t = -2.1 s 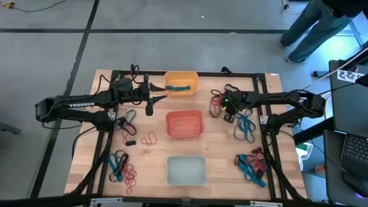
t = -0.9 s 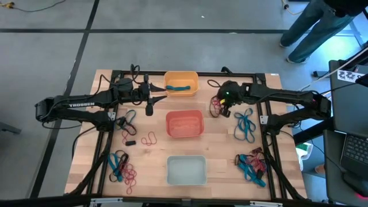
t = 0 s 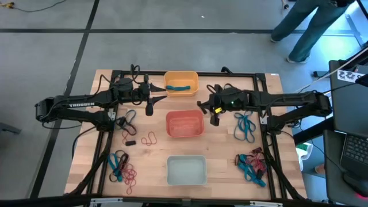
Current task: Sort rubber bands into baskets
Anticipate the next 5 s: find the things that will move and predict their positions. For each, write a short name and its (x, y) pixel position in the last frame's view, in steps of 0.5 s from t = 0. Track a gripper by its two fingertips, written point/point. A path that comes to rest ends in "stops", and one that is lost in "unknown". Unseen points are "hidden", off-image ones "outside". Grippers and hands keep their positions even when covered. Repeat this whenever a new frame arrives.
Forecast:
black rubber band: (202, 108) (193, 116) (190, 121) (186, 127) stops
robot's right gripper: (200, 106)/(200, 106) (190, 117)/(190, 117) (189, 122)/(189, 121) (194, 125)/(195, 119) (212, 119)/(214, 112) (225, 116)/(229, 111) (231, 115)/(235, 109) (238, 113)/(243, 108) (243, 116)/(249, 113) (241, 117)/(247, 114) (245, 115)/(245, 115)

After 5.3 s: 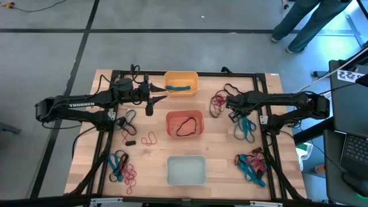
teal rubber band: (244, 118) (236, 109) (218, 94) (206, 87) (194, 83) (190, 77) (190, 81) stops
robot's left gripper: (166, 91)/(167, 96) (166, 91)/(167, 96) (166, 91)/(167, 96) (166, 91)/(167, 96) (166, 91)/(167, 96) (166, 91)/(167, 96) (166, 91)/(167, 96) (167, 93)/(167, 98) (168, 97)/(168, 102) (170, 112)/(169, 117) (160, 133)/(159, 138)
robot's right gripper: (242, 112)/(242, 112) (233, 104)/(233, 103) (218, 94)/(219, 94) (204, 84)/(204, 83) (191, 80)/(191, 79) (188, 75)/(188, 74) (189, 79)/(191, 76) (196, 85)/(199, 80) (205, 104)/(207, 98) (206, 129)/(206, 123) (206, 126)/(207, 120)

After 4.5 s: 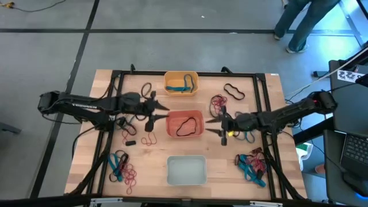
thin pink rubber band: (149, 139) (149, 139) (149, 139) (149, 139) hidden hidden hidden (163, 143) (175, 152) (183, 162) (185, 167)
robot's left gripper: (170, 112)/(169, 117) (160, 133)/(159, 138) (153, 140)/(152, 145) (150, 142)/(149, 147) (149, 143)/(149, 146) (150, 145)/(150, 145) (155, 147)/(155, 147) (161, 144)/(161, 144) (174, 150)/(174, 150) (181, 165)/(181, 165) (182, 166)/(182, 167)

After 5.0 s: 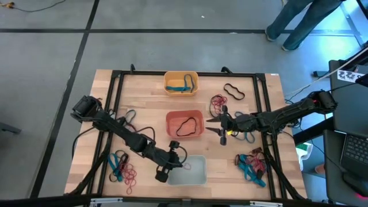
robot's left gripper: (182, 166)/(182, 167) (182, 164)/(181, 168) (173, 160)/(171, 165) (152, 166)/(151, 171) (141, 169)/(141, 174) (137, 180)/(137, 185) (134, 186)/(135, 190) (133, 184)/(134, 188) (133, 183)/(133, 186) (134, 185)/(134, 185) (143, 189)/(143, 189)

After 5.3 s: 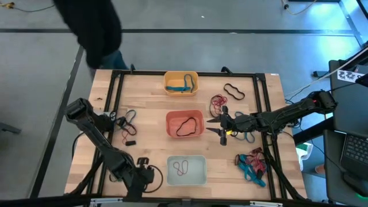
thin pink rubber band: hidden (151, 172) (158, 169) (168, 165) (178, 167) (182, 166) stops
robot's left gripper: (148, 183)/(148, 183) (154, 173)/(154, 173) (158, 166)/(158, 166) (169, 161)/(169, 161) (180, 166)/(180, 166) (183, 165)/(183, 165) (183, 167)/(182, 172) (172, 170)/(170, 177) (155, 170)/(154, 177) (147, 167)/(147, 174) (148, 166)/(148, 172)

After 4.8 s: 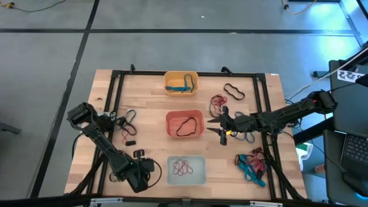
thin pink rubber band: hidden hidden hidden hidden hidden hidden (156, 171) (166, 173) (174, 170) (180, 168) (181, 167)
robot's left gripper: (148, 167)/(149, 173) (148, 168)/(148, 174) (146, 167)/(146, 174) (145, 170)/(145, 173) (146, 173)/(146, 173) (153, 172)/(153, 172) (156, 165)/(156, 166) (164, 167)/(164, 167) (174, 161)/(174, 161) (181, 163)/(181, 163) (183, 160)/(183, 161)

